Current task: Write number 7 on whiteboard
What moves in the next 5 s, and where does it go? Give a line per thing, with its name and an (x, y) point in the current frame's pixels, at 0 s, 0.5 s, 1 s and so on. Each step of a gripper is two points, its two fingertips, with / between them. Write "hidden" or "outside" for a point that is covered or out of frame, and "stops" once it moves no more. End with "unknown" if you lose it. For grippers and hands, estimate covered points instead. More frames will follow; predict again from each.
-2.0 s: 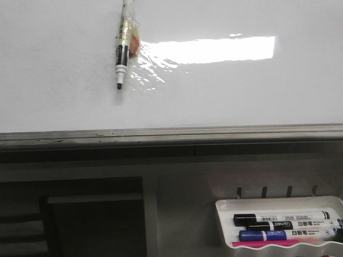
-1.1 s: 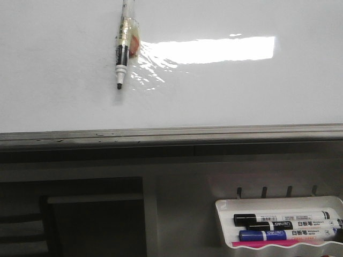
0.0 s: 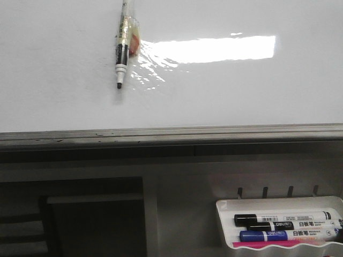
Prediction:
black whiteboard marker with taped red magnet: (125, 41) (125, 41) (125, 41) (125, 41) (126, 41) (134, 43) (153, 47) (179, 54) (186, 56) (188, 54) (202, 39)
left gripper: outside outside outside outside (126, 13)/(131, 47) (139, 35)/(148, 58) (108, 65)/(151, 73) (94, 94)/(165, 89) (96, 100)/(170, 93) (100, 98)/(172, 91) (105, 95)/(174, 88)
right gripper: outside outside outside outside outside outside outside (286, 38)/(290, 0) (246, 50)/(233, 5) (224, 46)/(206, 14) (221, 39)/(207, 16)

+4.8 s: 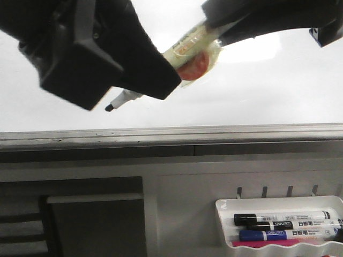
black whiteboard marker with taped red magnet: (189, 52) (221, 19) (210, 1) (228, 3) (221, 20) (232, 18) (238, 27) (242, 41) (232, 61) (228, 42) (233, 31)
left gripper: (105, 95)/(174, 88) outside outside outside outside outside outside outside outside outside (222, 68)/(212, 46)
right gripper: (221, 39)/(207, 16) outside outside outside (242, 14)/(231, 6) (252, 12)/(241, 4) (260, 23)/(248, 13) (264, 37)/(253, 26) (256, 57)/(245, 45) (260, 31)/(247, 15) (269, 16)/(257, 1)

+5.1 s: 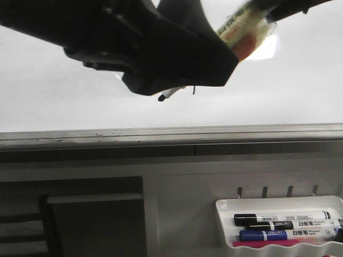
black whiteboard marker with taped red magnet: (234, 32) (232, 31) (167, 15) (68, 15) (91, 51) stops
left gripper: (230, 72)/(213, 46) (190, 106)/(220, 78) (176, 39)/(169, 29) (86, 22)/(74, 29) (120, 35)/(104, 69) (119, 28)/(114, 59) outside outside outside outside outside

